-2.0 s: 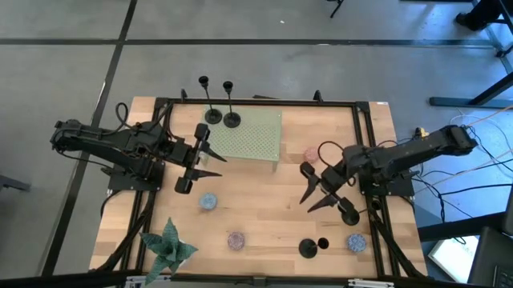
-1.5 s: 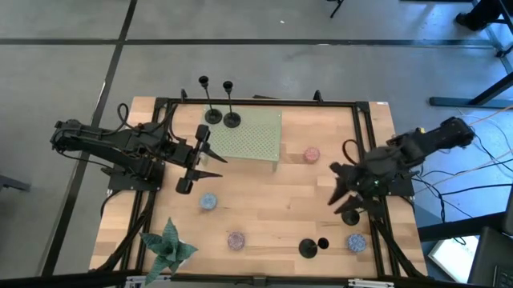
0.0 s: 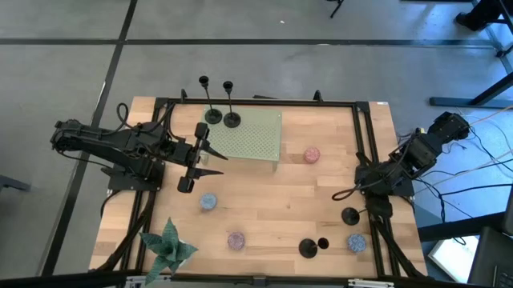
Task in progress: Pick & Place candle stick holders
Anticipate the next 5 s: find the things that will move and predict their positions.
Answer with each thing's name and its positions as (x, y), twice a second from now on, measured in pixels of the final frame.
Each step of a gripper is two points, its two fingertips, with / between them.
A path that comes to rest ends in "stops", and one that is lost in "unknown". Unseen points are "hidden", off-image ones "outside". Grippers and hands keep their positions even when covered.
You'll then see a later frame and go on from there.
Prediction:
robot's right gripper: (367, 207)/(367, 200) (371, 208)/(371, 200) (371, 207)/(371, 199) (380, 215)/(379, 206) (383, 214)/(382, 206) (381, 221)/(381, 211) (380, 222)/(380, 213) (380, 224)/(381, 215) (371, 211)/(372, 203) (367, 214)/(367, 206) (363, 208)/(364, 203)

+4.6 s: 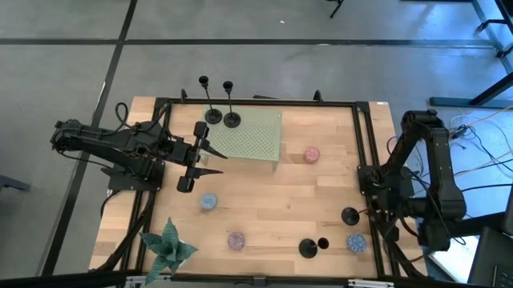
black candlestick holder: (358, 214) (350, 207) (342, 200) (329, 175) (311, 137) (278, 124) (260, 115) (259, 108) (254, 108) stops
robot's right gripper: (365, 212)/(366, 204) (363, 207)/(363, 205) (354, 198)/(354, 197) (341, 175)/(341, 175) (323, 131)/(324, 130) (285, 116)/(286, 115) (266, 101)/(267, 101) (263, 100)/(263, 99) stops

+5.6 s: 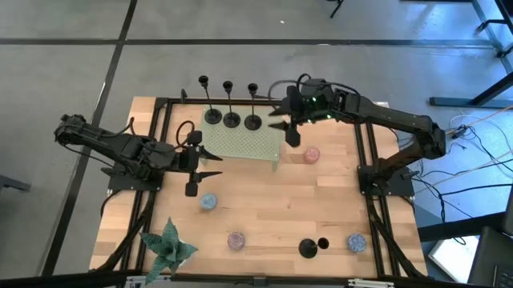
black candlestick holder: (313, 247) (313, 247) (313, 247) (313, 247) (313, 247) (313, 247) (310, 246) (310, 245) (308, 244) (297, 231) (284, 176)
robot's right gripper: (268, 127)/(269, 117) (312, 169)/(307, 157) (331, 204)/(325, 195) (334, 225)/(325, 217) (323, 235)/(314, 226) (320, 246)/(311, 237) (314, 243)/(306, 234) (313, 243)/(308, 237) (311, 240)/(310, 239) (306, 231)/(306, 230) (284, 178)/(284, 177)

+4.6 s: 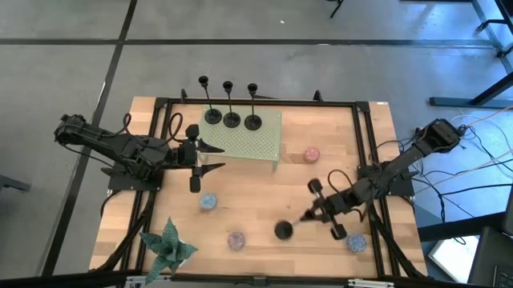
black candlestick holder: (293, 225) (282, 164) (276, 126) (272, 112) stops
robot's left gripper: (224, 152)/(225, 163) (224, 157)/(224, 169) (227, 163)/(226, 174) (227, 163)/(226, 174) (227, 163)/(226, 174) (227, 163)/(226, 174) (227, 163)/(226, 174) (227, 163)/(226, 175) (224, 191)/(220, 201) (223, 197)/(221, 207) (216, 197)/(214, 207)
robot's right gripper: (301, 220)/(301, 219) (283, 164)/(283, 163) (279, 111)/(279, 111) (272, 99)/(272, 98) (269, 100)/(269, 99) (268, 102)/(270, 99) (269, 104)/(273, 97) (292, 126)/(295, 118) (287, 179)/(287, 169) (283, 187)/(282, 177) (283, 189)/(281, 180)

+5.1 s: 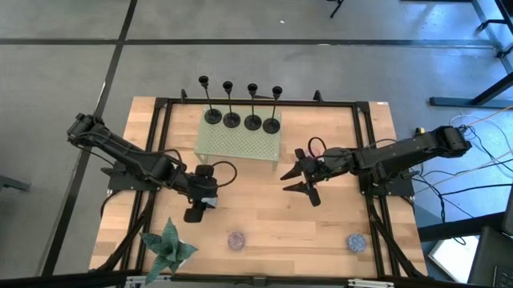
robot's left gripper: (216, 197)/(214, 207) (214, 192)/(212, 208) (212, 191)/(209, 207) (211, 193)/(208, 209) (211, 195)/(207, 209) (219, 189)/(213, 204) (213, 154)/(209, 170) (211, 133)/(211, 148) (209, 132)/(213, 147) (213, 139)/(213, 154) (212, 137)/(213, 152)

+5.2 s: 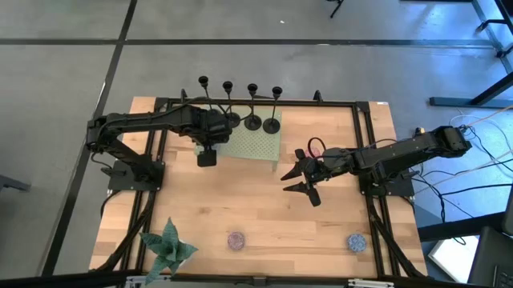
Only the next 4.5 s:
robot's left gripper: (212, 137)/(213, 152) (212, 135)/(212, 152) (211, 134)/(210, 152) (208, 133)/(208, 151) (217, 154)/(215, 163) (217, 156)/(217, 156) (214, 149)/(214, 149) (213, 146)/(213, 146) (209, 153)/(209, 153) (221, 189)/(221, 189)

